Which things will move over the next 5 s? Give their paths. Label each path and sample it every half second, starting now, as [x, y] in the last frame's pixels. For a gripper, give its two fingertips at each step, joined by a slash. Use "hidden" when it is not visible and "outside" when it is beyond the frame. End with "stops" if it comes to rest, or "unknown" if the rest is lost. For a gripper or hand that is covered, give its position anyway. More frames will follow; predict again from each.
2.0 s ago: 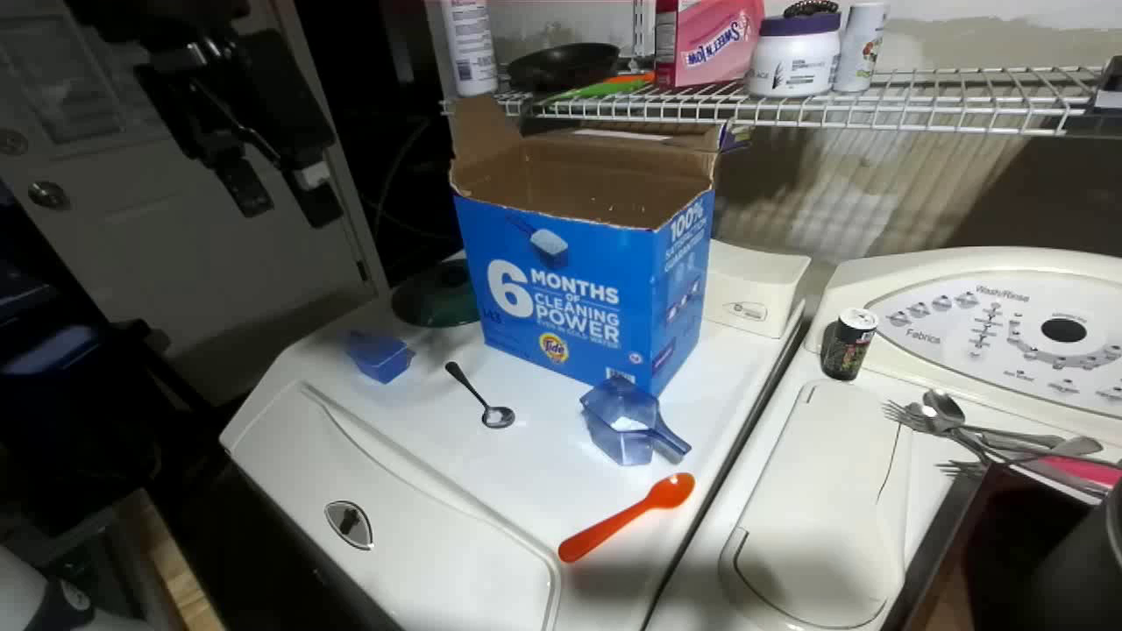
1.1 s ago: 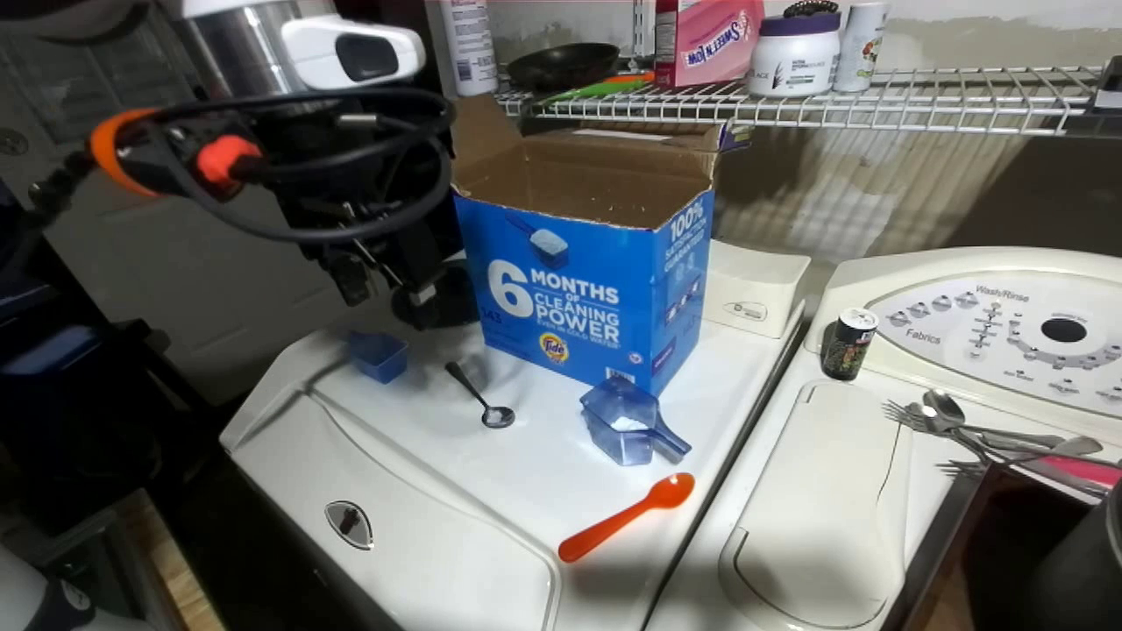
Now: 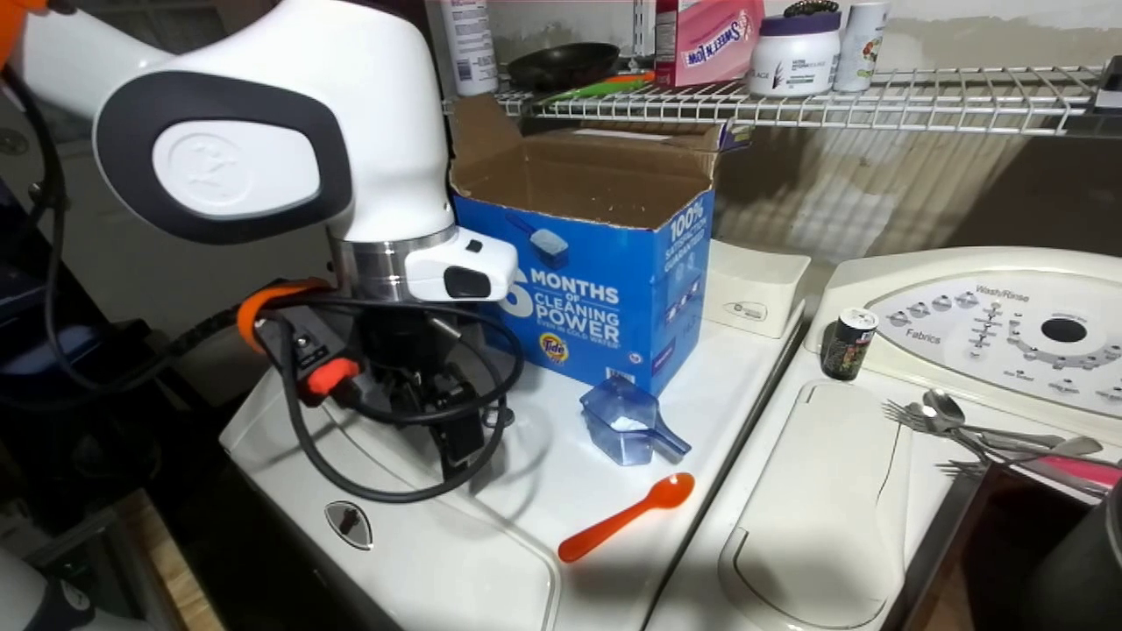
orange plastic spoon: [631, 514] [631, 514] [631, 514] [631, 514] [631, 514] [631, 514] [631, 514] [631, 514] [631, 514] [629, 514] [607, 505]
gripper: [456, 477]/[410, 430] [509, 521]/[467, 460] [573, 529]/[532, 463] [610, 553]/[570, 481] [624, 535]/[595, 490] [630, 551]/[588, 483] [620, 554]/[581, 489] [611, 565]/[571, 494] [603, 566]/[574, 515] [592, 552]/[582, 533] [579, 551]/[569, 532]

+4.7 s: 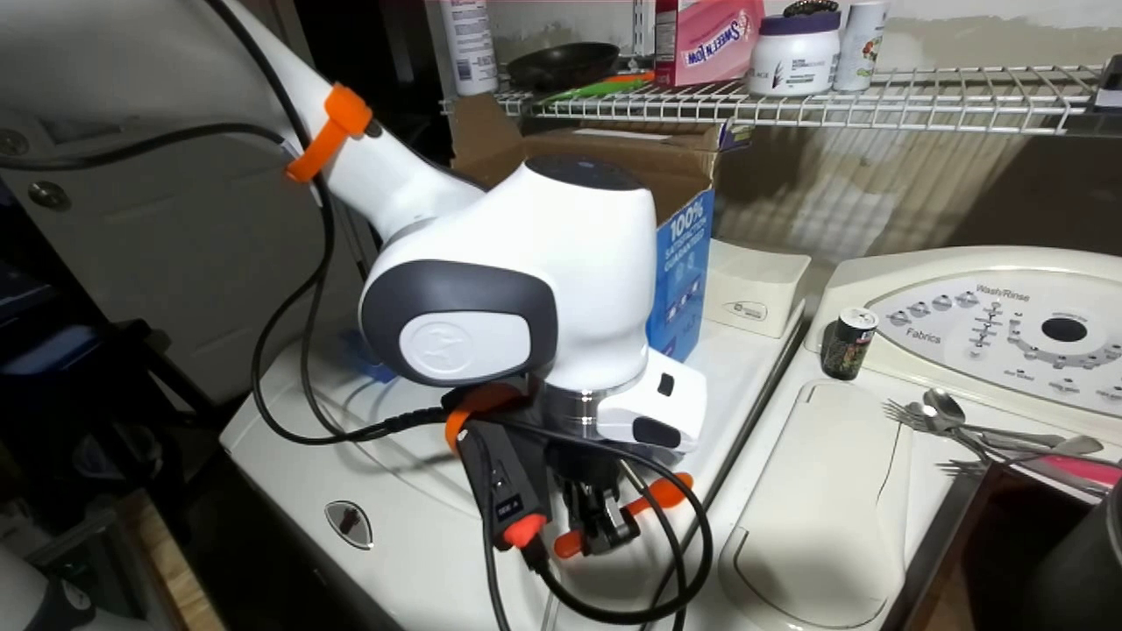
orange plastic spoon: [628, 514] [588, 497] [541, 431] [483, 289] [436, 176] [422, 141] [401, 118] [373, 115] [400, 138] [421, 146] [439, 127]
gripper: [591, 552]/[580, 533] [560, 547]/[549, 528] [503, 494]/[492, 474] [459, 352]/[443, 337] [406, 186]/[386, 175] [415, 188]/[395, 177] [346, 116]/[326, 99] [347, 130]/[331, 113] [378, 136]/[364, 123] [390, 155]/[377, 142] [402, 126]/[396, 112]

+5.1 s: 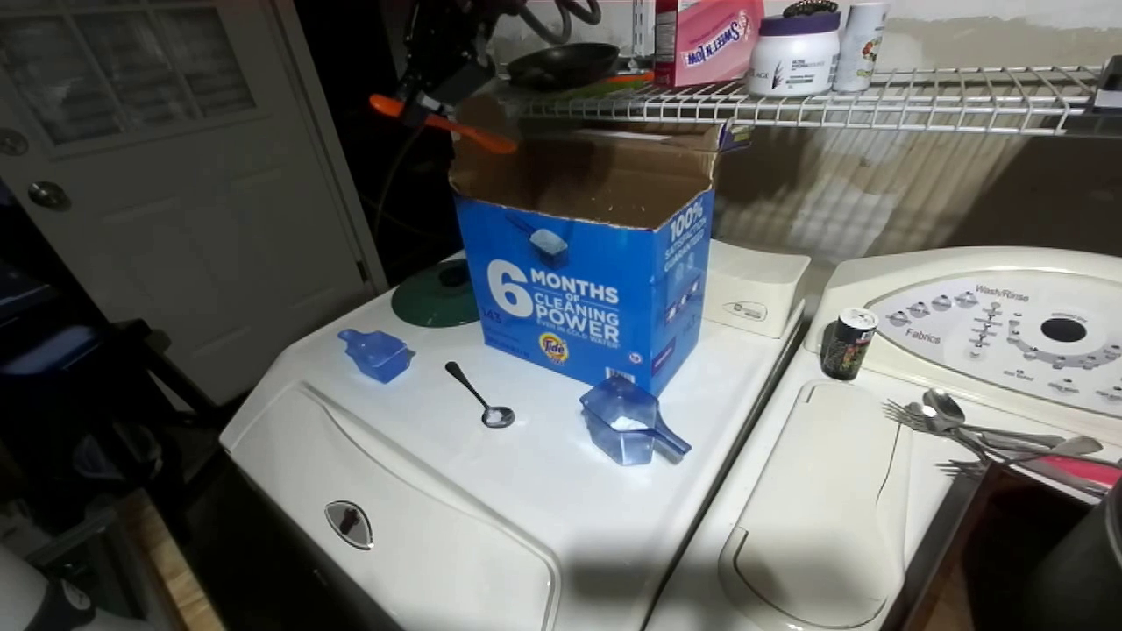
orange plastic spoon: [445, 124] [475, 145] [500, 184] [508, 185] [516, 186] [525, 189] [531, 203] [536, 212] [538, 217] hidden hidden
gripper: [409, 127]/[403, 113] [439, 147]/[433, 135] [466, 184]/[459, 174] [495, 200]/[487, 192] [493, 189]/[488, 179] [489, 185]/[489, 174] [492, 200]/[495, 189] [497, 204]/[500, 194] [505, 223]/[508, 212] [507, 226]/[511, 215] [513, 241]/[517, 231]

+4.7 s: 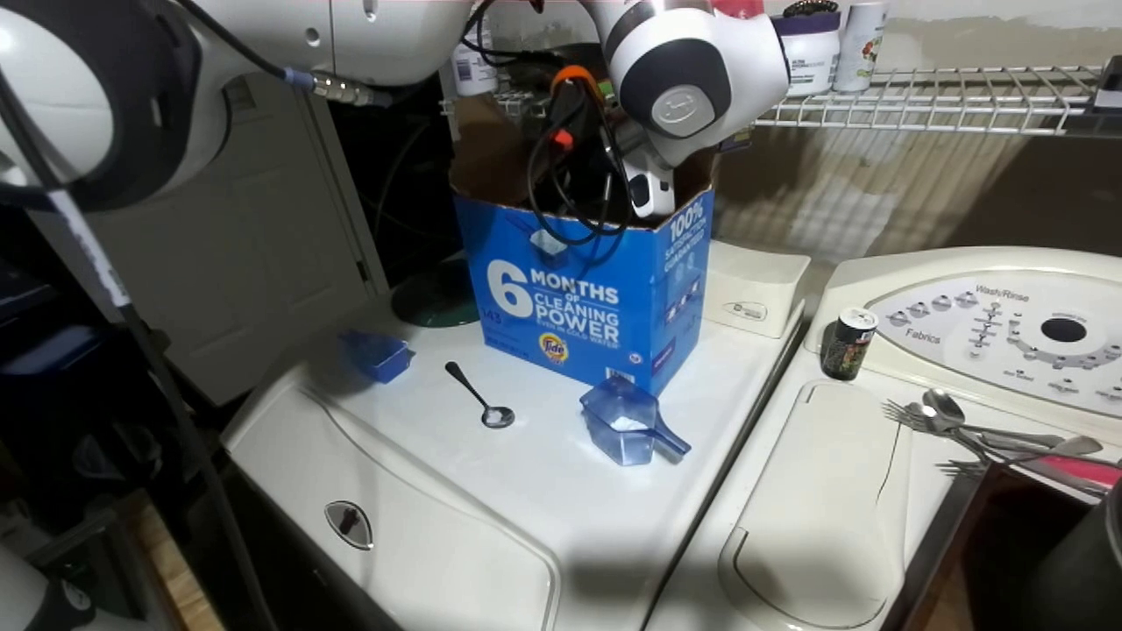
gripper: [510, 233]/[514, 223] [516, 245]/[520, 236] [521, 251]/[525, 242] [525, 255]/[529, 247] [526, 259]/[532, 252] [531, 270]/[536, 263] [534, 275]/[539, 268] [535, 277]/[539, 270] [539, 281]/[543, 275] [545, 280]/[549, 274] [556, 272]/[559, 267]

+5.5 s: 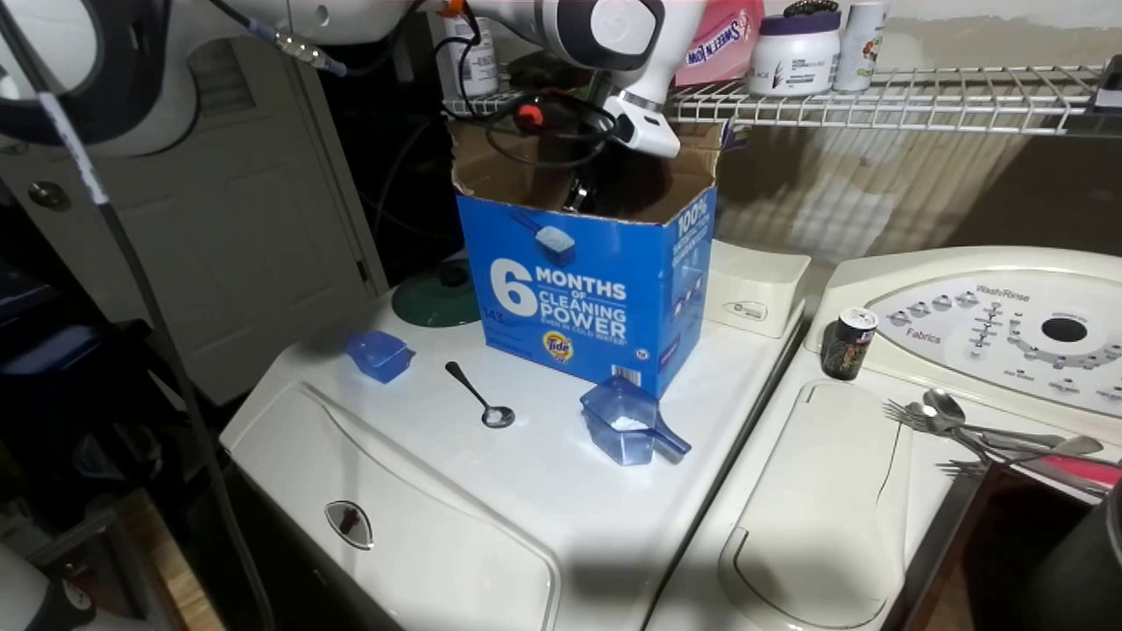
orange plastic spoon: hidden hidden hidden hidden hidden hidden [585, 196] [591, 179] [580, 173] [556, 198] [531, 224]
scoop of white detergent powder: hidden hidden hidden hidden hidden hidden [622, 190] [629, 173] [619, 169] [595, 197] [571, 225]
gripper: [556, 266]/[561, 261] [546, 258]/[551, 253] [539, 257]/[545, 252] [543, 246]/[550, 240] [544, 234]/[552, 228] [543, 218]/[551, 212] [540, 205]/[548, 199] [546, 188]/[555, 182] [531, 182]/[541, 175] [507, 198]/[518, 191] [481, 221]/[494, 213]

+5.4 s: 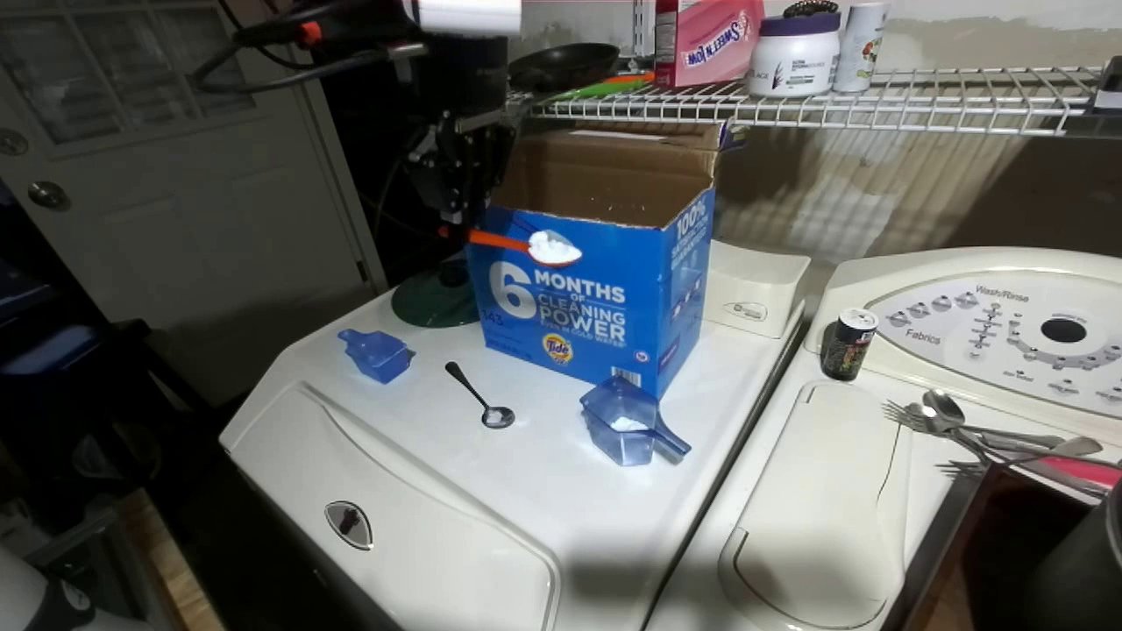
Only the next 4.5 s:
orange plastic spoon: [512, 244] [500, 280] [506, 305] [516, 330] [526, 344] [546, 350] [558, 354] [568, 357] [574, 359] [580, 361]
scoop of white detergent powder: [552, 247] [540, 289] [547, 315] [558, 340] [568, 356] [588, 359] [601, 361] [611, 364] [616, 367] [620, 370]
gripper: [462, 244]/[476, 236] [450, 277]/[464, 268] [456, 301]/[468, 290] [466, 326]/[477, 314] [476, 343]/[485, 331] [495, 350]/[502, 337] [514, 356]/[518, 341] [524, 363]/[528, 349] stops

